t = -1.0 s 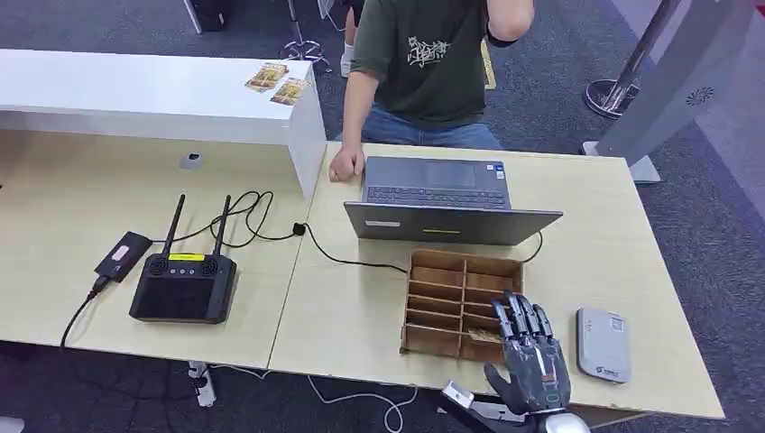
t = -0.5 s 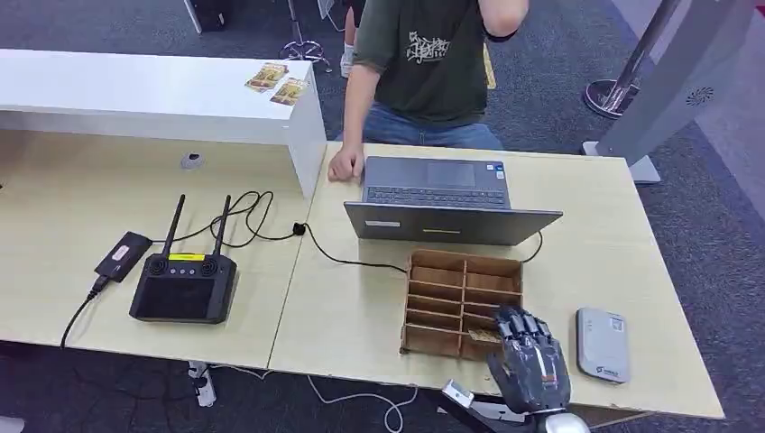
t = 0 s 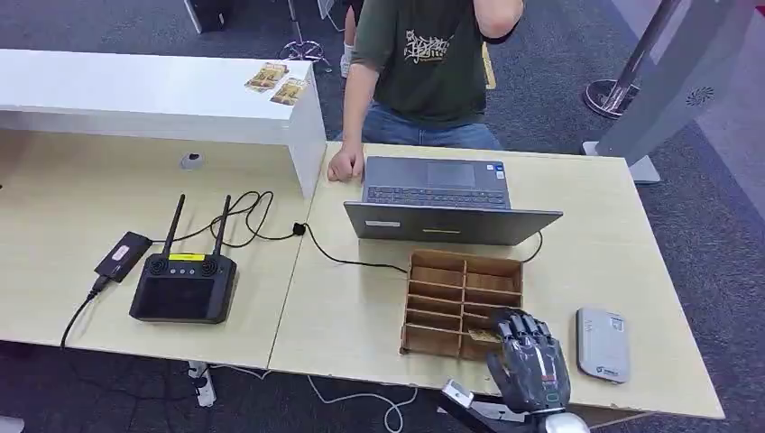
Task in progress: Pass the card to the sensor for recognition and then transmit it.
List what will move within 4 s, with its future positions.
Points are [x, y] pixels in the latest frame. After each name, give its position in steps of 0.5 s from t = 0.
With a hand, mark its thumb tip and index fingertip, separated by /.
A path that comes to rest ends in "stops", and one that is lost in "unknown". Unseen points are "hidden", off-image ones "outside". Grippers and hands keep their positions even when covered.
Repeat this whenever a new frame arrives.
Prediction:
yellow printed card: [488, 339] [490, 341] [491, 336] [507, 329] [580, 310] [645, 294] [678, 284] [645, 234] [575, 172]
robot hand: [491, 356]/[497, 317] [496, 348]/[497, 331] [499, 343]/[497, 329] [517, 338]/[512, 324] [597, 331]/[593, 311] [666, 324]/[663, 301] [696, 316]/[696, 292] [663, 262]/[663, 240] [592, 194]/[593, 174]
human hand: [360, 172]/[350, 178] [360, 172]/[350, 178] [360, 172]/[350, 178] [360, 172]/[350, 178] [360, 172]/[350, 178] [360, 172]/[350, 178] [360, 173]/[350, 179] [372, 166]/[364, 169] [473, 109]/[470, 125]

